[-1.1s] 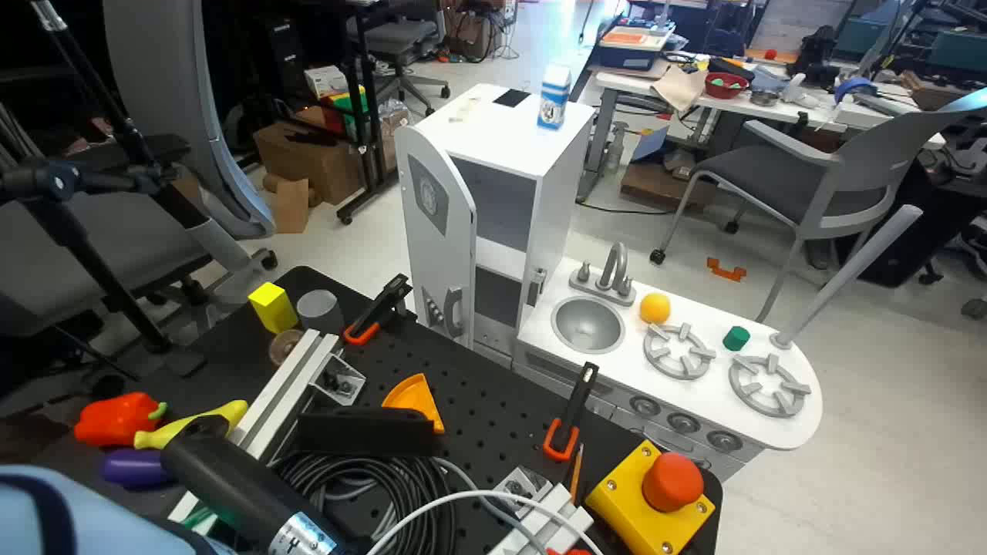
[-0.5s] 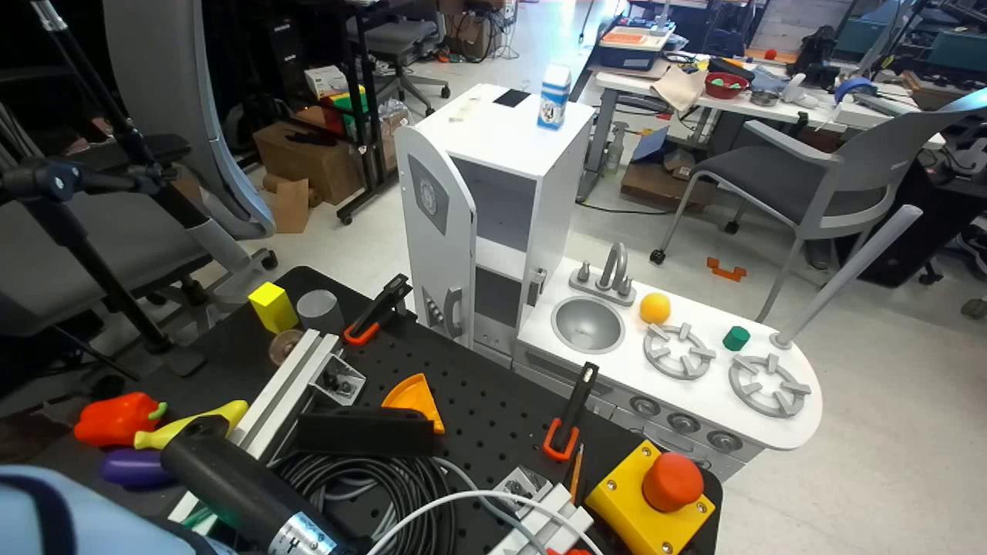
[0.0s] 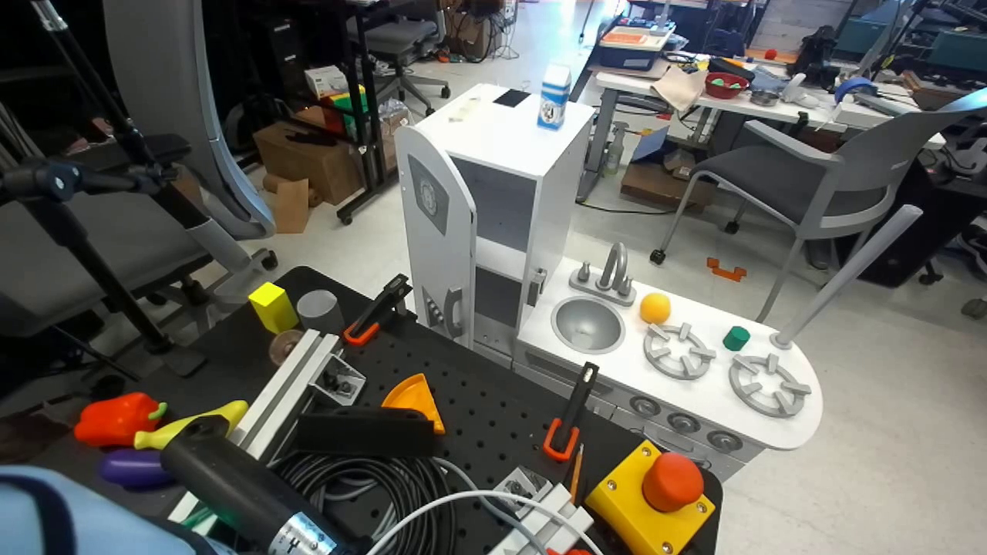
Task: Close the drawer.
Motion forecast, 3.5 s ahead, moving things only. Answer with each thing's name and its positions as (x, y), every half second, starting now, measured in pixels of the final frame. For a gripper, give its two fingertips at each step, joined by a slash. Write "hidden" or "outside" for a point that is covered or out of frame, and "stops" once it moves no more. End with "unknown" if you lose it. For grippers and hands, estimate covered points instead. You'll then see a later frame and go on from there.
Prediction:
white toy fridge door: (440, 239) (440, 239) (440, 239) (442, 239) (467, 239) stops
gripper: (485, 14)/outside (479, 147)/(427, 111) (465, 191)/(422, 164) (471, 186)/(431, 163) (501, 174)/(464, 152) (504, 172)/(465, 152) (497, 156)/(455, 138) (485, 131)/(440, 112)

